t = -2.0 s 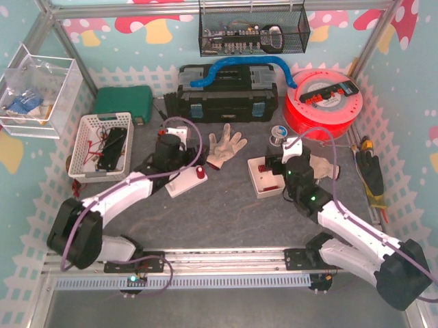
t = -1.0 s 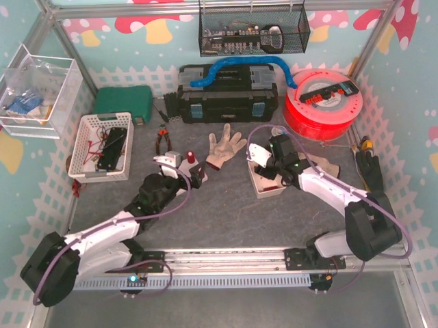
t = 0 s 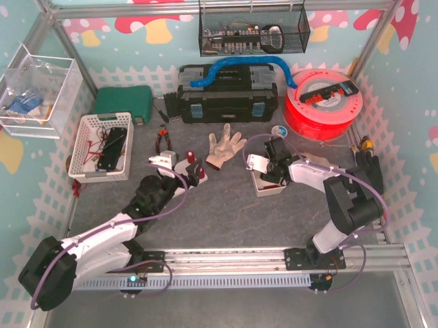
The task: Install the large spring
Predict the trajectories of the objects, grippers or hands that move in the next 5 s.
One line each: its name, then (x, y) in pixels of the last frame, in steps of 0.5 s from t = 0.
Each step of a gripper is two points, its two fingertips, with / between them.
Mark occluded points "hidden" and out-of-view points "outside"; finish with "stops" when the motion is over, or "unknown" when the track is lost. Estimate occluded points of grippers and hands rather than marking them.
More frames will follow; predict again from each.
large red spring: hidden hidden hidden hidden hidden (239, 167) (235, 170) (234, 170) (233, 172) (231, 174) (212, 163)
robot's left gripper: (179, 155)/(201, 160) (179, 155)/(201, 160) (178, 155)/(200, 159) (177, 155)/(199, 159) (187, 159)/(205, 164) (212, 158)/(222, 164) (230, 164)/(238, 168) (233, 165)/(240, 168) (234, 170)/(240, 173) (234, 172)/(239, 174) (210, 158)/(216, 159)
robot's right gripper: (264, 174)/(266, 163) (262, 174)/(264, 166) (262, 172)/(263, 166) (262, 164)/(263, 157) (250, 163)/(252, 156) (236, 171)/(240, 164) (232, 174)/(235, 167) (233, 173)/(237, 166) (233, 174)/(237, 167) (231, 177)/(235, 169) (228, 176)/(245, 154)

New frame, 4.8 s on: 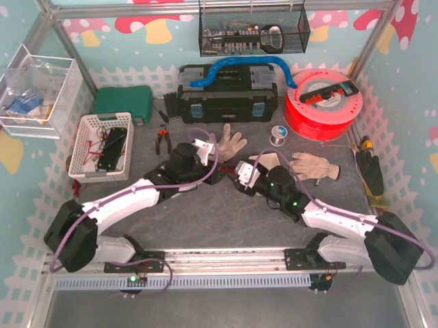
large red spring: (228, 169) (184, 152) hidden hidden hidden (163, 171) stops
robot's left gripper: (225, 167)/(230, 168) (181, 151)/(187, 151) (160, 154)/(167, 153) (155, 158)/(162, 157) (155, 162)/(162, 161) (157, 166)/(166, 165) (153, 161)/(173, 159) (147, 136)/(172, 137) (144, 135)/(169, 137) stops
robot's right gripper: (229, 176)/(238, 159) (241, 163)/(265, 148) (255, 164)/(281, 156) (254, 164)/(280, 156) (254, 164)/(280, 156) (254, 165)/(280, 157) (256, 163)/(282, 157) (261, 165)/(278, 163) (260, 166)/(271, 164) (262, 180)/(275, 177) (266, 180)/(271, 178)

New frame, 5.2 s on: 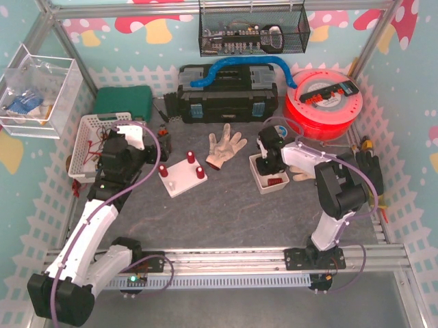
small white bin: (269, 173) (269, 173) (267, 173) (265, 172) stops
robot's left gripper: (143, 134)/(169, 136) (142, 135)/(168, 136) (143, 136)/(168, 136) (147, 142)/(171, 140) (157, 134)/(179, 138) (171, 139)/(192, 139) (184, 142)/(203, 139) (187, 138)/(206, 134) (188, 136)/(207, 132) (188, 132)/(207, 128) (185, 129)/(204, 125)
robot's right gripper: (263, 170)/(267, 170) (260, 167)/(266, 165) (251, 169)/(260, 167) (256, 155)/(268, 153) (274, 166)/(286, 171) (271, 169)/(283, 177) (273, 175)/(285, 183) (278, 180)/(283, 182) (280, 170)/(284, 171) (270, 153)/(280, 157) (262, 167)/(272, 170)

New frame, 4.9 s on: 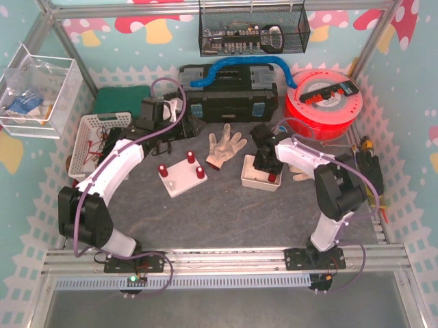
large red spring: (272, 176) (273, 177) (273, 177) (267, 175) hidden (242, 147) (226, 142) (223, 144) (221, 145) (220, 144) (213, 144)
robot's left gripper: (185, 129)/(204, 125) (184, 128)/(203, 123) (185, 125)/(204, 121) (185, 126)/(204, 122) (176, 129)/(194, 122) (211, 142)/(220, 139) (215, 145)/(225, 140) (213, 131)/(221, 127) (216, 139)/(223, 133) (219, 142)/(224, 138) (219, 147)/(222, 145)
robot's right gripper: (261, 167)/(272, 170) (261, 166)/(272, 170) (263, 170)/(276, 174) (261, 173)/(271, 176) (263, 168)/(270, 170) (237, 152)/(244, 150) (224, 147)/(231, 143) (220, 151)/(227, 147) (219, 150)/(226, 146) (218, 147)/(225, 143) (217, 152)/(223, 148)

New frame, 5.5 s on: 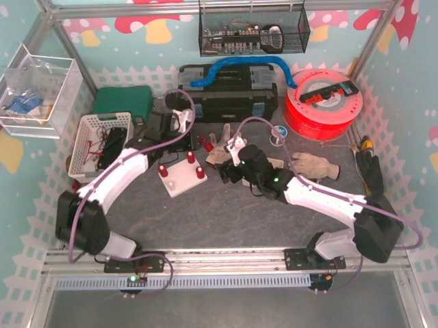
large red spring: (206, 144) hidden hidden hidden hidden hidden (172, 187) stops
robot's left gripper: (204, 140)/(209, 139) (182, 163)/(189, 164) (173, 169)/(179, 168) (166, 175)/(173, 174) (166, 177)/(173, 176) (166, 177)/(178, 176) (160, 144)/(186, 142) (136, 142)/(162, 141) (134, 145)/(158, 143) (131, 146)/(155, 145) (130, 145)/(154, 144)
robot's right gripper: (216, 165)/(237, 150) (226, 162)/(249, 148) (225, 158)/(248, 143) (229, 161)/(252, 147) (229, 160)/(253, 147) (230, 159)/(255, 148) (261, 132)/(288, 131) (296, 137)/(322, 139) (290, 131)/(316, 131) (286, 131)/(311, 129) (296, 149)/(321, 147)

